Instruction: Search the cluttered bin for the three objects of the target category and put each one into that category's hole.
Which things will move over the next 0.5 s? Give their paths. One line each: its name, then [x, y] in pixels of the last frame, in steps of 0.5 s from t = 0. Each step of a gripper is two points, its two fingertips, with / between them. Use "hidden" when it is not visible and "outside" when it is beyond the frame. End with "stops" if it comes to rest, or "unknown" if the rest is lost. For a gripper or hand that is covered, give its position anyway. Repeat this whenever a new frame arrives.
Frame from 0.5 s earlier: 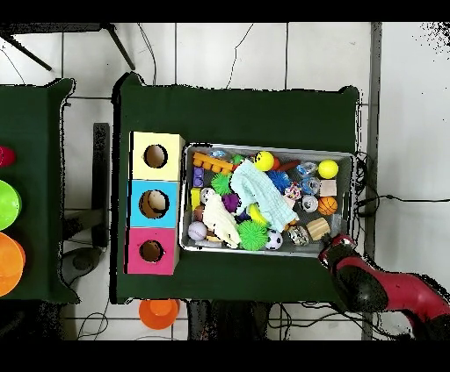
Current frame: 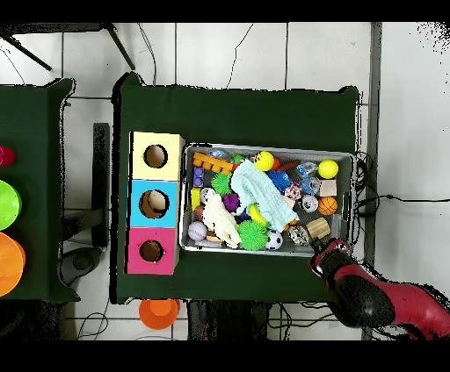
robot gripper: [312, 244]/[318, 241] [310, 257]/[316, 253]

